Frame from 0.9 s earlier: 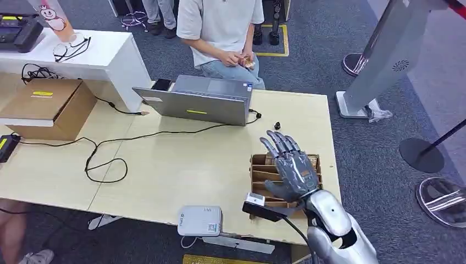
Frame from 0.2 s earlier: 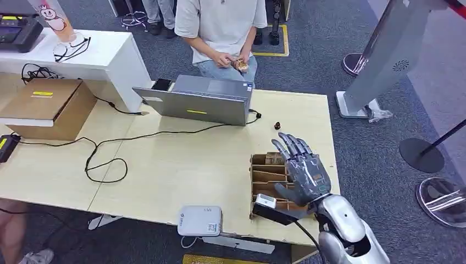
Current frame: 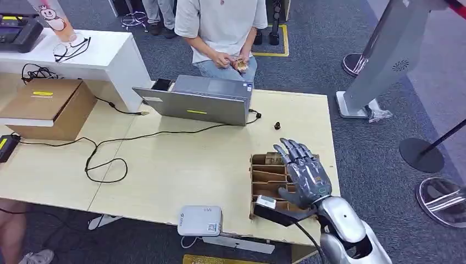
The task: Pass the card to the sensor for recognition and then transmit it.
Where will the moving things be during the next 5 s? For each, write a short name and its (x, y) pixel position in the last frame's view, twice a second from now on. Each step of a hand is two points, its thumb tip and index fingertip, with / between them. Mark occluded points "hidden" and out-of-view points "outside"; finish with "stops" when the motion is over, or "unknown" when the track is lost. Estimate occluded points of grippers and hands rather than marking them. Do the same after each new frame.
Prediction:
small yellow printed card: (275, 184) (275, 184) (275, 184) (275, 184) (274, 185) (273, 184) (274, 171) (270, 140) (257, 99) (245, 61) (233, 23)
five-fingered robot hand: (279, 190)/(275, 146) (283, 197)/(278, 155) (284, 193)/(277, 155) (282, 191)/(280, 172) (280, 190)/(279, 180) (278, 188)/(276, 179) (280, 174)/(277, 165) (279, 145)/(274, 135) (267, 118)/(263, 100) (256, 114)/(256, 80) (245, 111)/(249, 61)
human hand on the left: (235, 58)/(232, 63) (236, 59)/(232, 64) (236, 59)/(232, 64) (236, 59)/(232, 64) (236, 59)/(232, 64) (236, 59)/(232, 64) (236, 54)/(233, 60) (234, 39)/(233, 49) (229, 24)/(231, 38) (226, 20)/(231, 31) (223, 17)/(231, 23)

